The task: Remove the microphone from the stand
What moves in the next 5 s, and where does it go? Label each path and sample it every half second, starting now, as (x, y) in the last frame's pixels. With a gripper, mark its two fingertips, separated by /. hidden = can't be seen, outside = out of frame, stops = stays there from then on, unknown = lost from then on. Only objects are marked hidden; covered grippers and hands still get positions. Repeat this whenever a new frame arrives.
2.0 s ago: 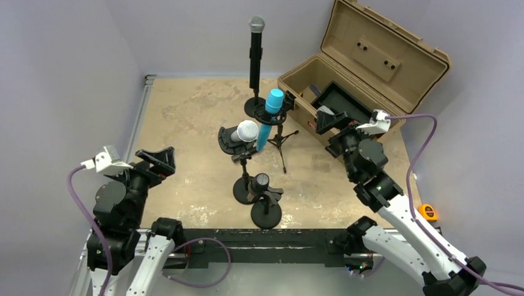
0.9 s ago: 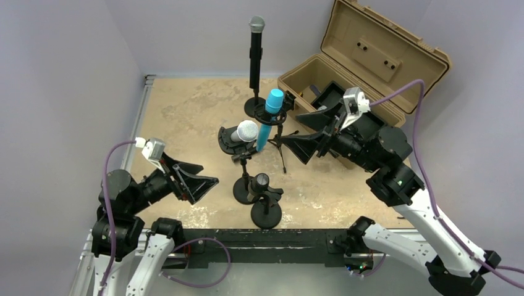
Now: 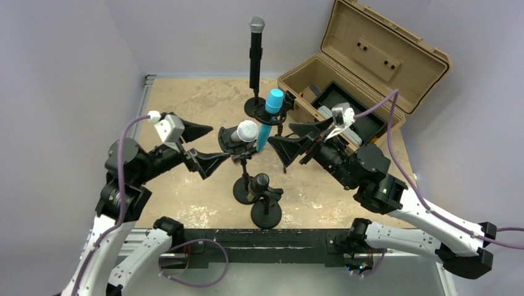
white microphone: (242, 133) (241, 133) (240, 132) (236, 129) (214, 118) (167, 115) (183, 127) (195, 123) (201, 130) stops
robot's left gripper: (213, 128)/(230, 152) (240, 120)/(254, 146) (246, 122)/(253, 133) (246, 120)/(251, 131) (224, 102)/(232, 115) (166, 112)/(178, 115) (182, 120)/(190, 118) (193, 116)/(200, 114) (201, 128)/(208, 128) stops
robot's right gripper: (269, 137)/(289, 124) (284, 138)/(303, 126) (289, 136)/(308, 126) (289, 135)/(308, 126) (289, 136)/(307, 127) (287, 136)/(306, 127) (293, 137)/(311, 127) (290, 138)/(308, 128) stops

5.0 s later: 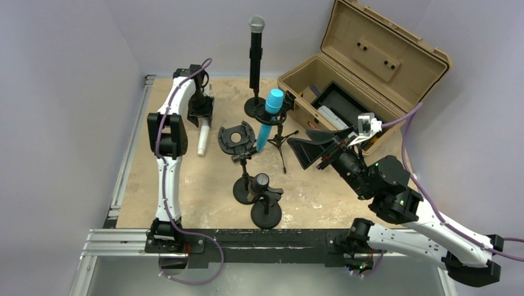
black stand with shock mount: (242, 163) (242, 163) (242, 163) (242, 163) (242, 163) (242, 163) (242, 163) (242, 163) (234, 160) (227, 156) (220, 152)
robot's left gripper: (199, 127)/(211, 127) (195, 127)/(215, 126) (184, 109)/(208, 107) (200, 142)/(218, 144) (214, 165)/(223, 183) (214, 155)/(231, 157) (221, 146)/(237, 139) (227, 142)/(236, 138) (214, 143)/(224, 138) (205, 144)/(214, 138) (200, 130)/(209, 124)
robot's right gripper: (288, 137)/(305, 129) (287, 137)/(305, 129) (282, 138)/(300, 130) (276, 140)/(296, 131) (274, 154)/(291, 141) (260, 158)/(279, 145) (257, 154)/(276, 142) (250, 154)/(268, 141) stops

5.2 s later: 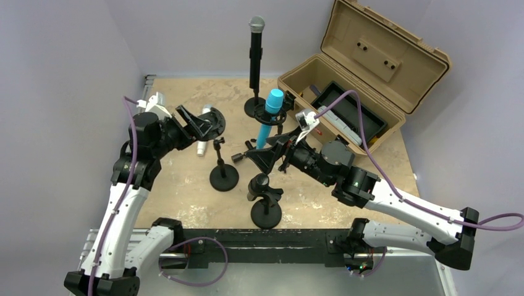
robot's left gripper: (196, 133)/(211, 124) (182, 150)/(202, 143) (203, 155)/(212, 143) (208, 153)/(211, 140) (209, 150)/(212, 138) (211, 148)/(214, 139) (211, 150)/(212, 145) (213, 163)/(218, 155) (204, 167)/(218, 158) (220, 169)/(228, 185) (252, 171)/(265, 197)
robot's right gripper: (247, 152)/(266, 139) (247, 152)/(266, 139) (247, 152)/(266, 139) (248, 152)/(266, 138) (247, 152)/(265, 138) (245, 151)/(264, 138) (245, 151)/(264, 138) (246, 151)/(264, 138) (247, 151)/(265, 138) (256, 148)/(274, 135) (270, 141)/(288, 130)

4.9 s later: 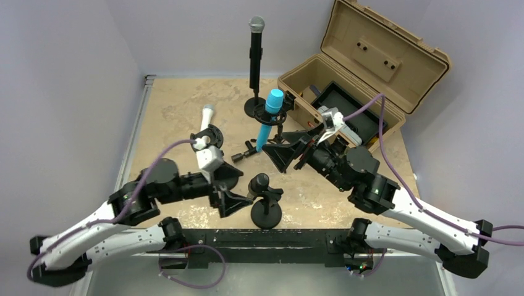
black microphone: (258, 186) (258, 186) (252, 178) (239, 166) (241, 165) (243, 164) (243, 163) (244, 162) (246, 161) (252, 166) (249, 169)
black stand with clip: (266, 207) (266, 207) (261, 199) (247, 186) (250, 188) (253, 189) (256, 189) (255, 185) (249, 184) (254, 188) (250, 184)
robot's left gripper: (244, 174)/(254, 200) (258, 166)/(270, 185) (253, 164)/(262, 175) (236, 151)/(248, 159) (236, 146)/(248, 154) (242, 150)/(254, 158) (244, 150)/(255, 158) (243, 149)/(254, 158) (245, 148)/(255, 158) (253, 156)/(262, 168) (251, 154)/(258, 167)
robot's right gripper: (264, 144)/(282, 132) (274, 140)/(292, 130) (275, 144)/(294, 135) (263, 161)/(279, 146) (253, 178)/(265, 156) (251, 178)/(263, 153) (249, 175)/(260, 155) (250, 170)/(256, 158) (248, 169)/(254, 156) (245, 180)/(258, 154) (246, 184)/(257, 158)

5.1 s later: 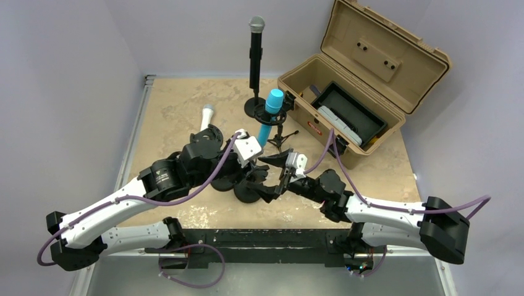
black microphone: (249, 169) (246, 167) (248, 168) (247, 166) (244, 160) (247, 160) (249, 164) (249, 166) (246, 162) (245, 156) (232, 138)
robot's left gripper: (251, 153)/(258, 166) (251, 151)/(258, 164) (253, 153)/(259, 166) (252, 152)/(258, 164) (252, 149)/(258, 162) (255, 144)/(261, 158) (259, 154)/(264, 167) (255, 153)/(259, 166) (253, 151)/(258, 164) (254, 147)/(259, 160) (251, 121)/(256, 137)
robot's right gripper: (247, 183)/(257, 158) (247, 181)/(258, 160) (249, 176)/(260, 158) (250, 174)/(257, 162) (248, 172)/(255, 160) (249, 167)/(257, 155) (247, 176)/(259, 158) (250, 177)/(262, 158) (249, 178)/(258, 164) (252, 173)/(257, 165) (247, 170)/(255, 160)

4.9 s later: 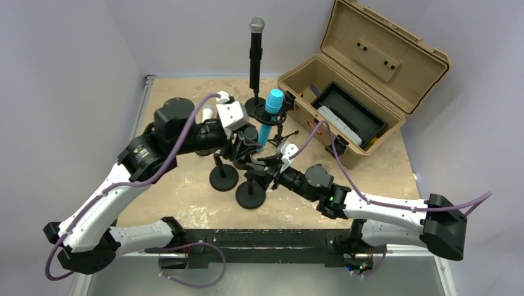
black microphone: (245, 146) (197, 114) (155, 119) (175, 136) (188, 144) (193, 148) stops
robot's left gripper: (256, 129)/(261, 144) (200, 93)/(211, 110) (143, 100)/(160, 100) (171, 117)/(182, 114) (185, 125)/(195, 122) (190, 128)/(199, 126) (189, 129)/(202, 125) (189, 129)/(204, 125) (189, 127)/(204, 122) (188, 125)/(204, 120) (175, 116)/(195, 110)
robot's right gripper: (248, 170)/(256, 160) (247, 169)/(255, 159) (247, 169)/(256, 159) (249, 170)/(257, 159) (249, 170)/(258, 159) (250, 169)/(258, 159) (248, 171)/(261, 157) (251, 162)/(266, 149) (244, 160)/(261, 149) (246, 162)/(263, 153) (251, 141)/(272, 133)

